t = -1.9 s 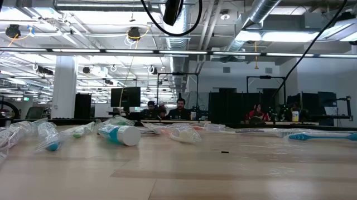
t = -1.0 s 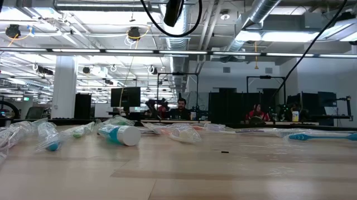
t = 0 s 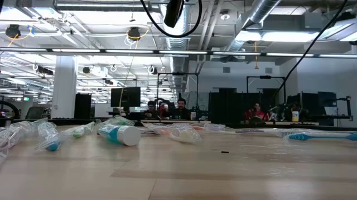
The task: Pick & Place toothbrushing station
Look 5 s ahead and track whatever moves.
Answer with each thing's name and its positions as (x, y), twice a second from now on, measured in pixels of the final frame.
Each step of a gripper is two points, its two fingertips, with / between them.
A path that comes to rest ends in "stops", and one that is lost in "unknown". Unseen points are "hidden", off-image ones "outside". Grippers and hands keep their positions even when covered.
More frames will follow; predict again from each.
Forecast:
teal mouthwash bottle with white cap: (120, 134) (120, 134) (120, 134) (120, 134) (120, 134) (120, 134) (120, 134) (120, 134) (120, 134) (126, 136) (128, 136)
robot's left gripper: outside outside outside outside (199, 5)/(199, 5) (134, 47)/(134, 46) (88, 118)/(85, 117) (105, 120)/(105, 120) (113, 121)/(113, 121) (104, 127)/(104, 127) (96, 114)/(96, 114)

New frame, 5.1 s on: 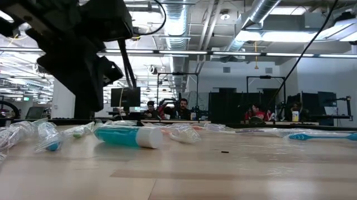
teal mouthwash bottle with white cap: (128, 136) (128, 136) (128, 136) (124, 136) (118, 137) (120, 137) (125, 134) (128, 134) (130, 136) (131, 136) (133, 136)
robot's left gripper: (102, 111)/(102, 111) (118, 106)/(95, 102) (135, 118)/(111, 114) (121, 143)/(95, 142) (118, 139)/(91, 137) (115, 142)/(95, 143) (115, 142)/(100, 142) (124, 138)/(105, 141) (130, 134)/(103, 143) (119, 141)/(96, 145) (118, 141)/(103, 144)

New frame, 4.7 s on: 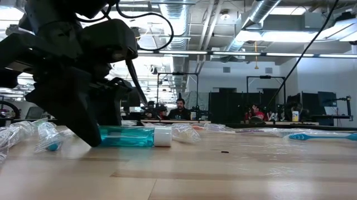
teal mouthwash bottle with white cap: (131, 136) (135, 135) (139, 135) (139, 136) (138, 136) (139, 135) (137, 124) (145, 81) (154, 31) (155, 3) (155, 3)
robot's left gripper: (118, 141)/(99, 144) (118, 141)/(104, 144) (135, 130)/(116, 136) (149, 136)/(130, 140) (150, 141)/(136, 144) (145, 143)/(137, 145) (141, 141)/(133, 140) (156, 89)/(151, 80) (162, 38)/(160, 24) (161, 10)/outside (161, 10)/outside

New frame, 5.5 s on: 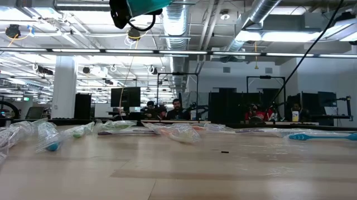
robot's left gripper: (161, 10)/outside (161, 10)/outside (160, 7)/outside (160, 6)/outside (161, 7)/outside (160, 7)/outside (160, 5)/outside (160, 5)/outside (161, 3)/outside outside outside

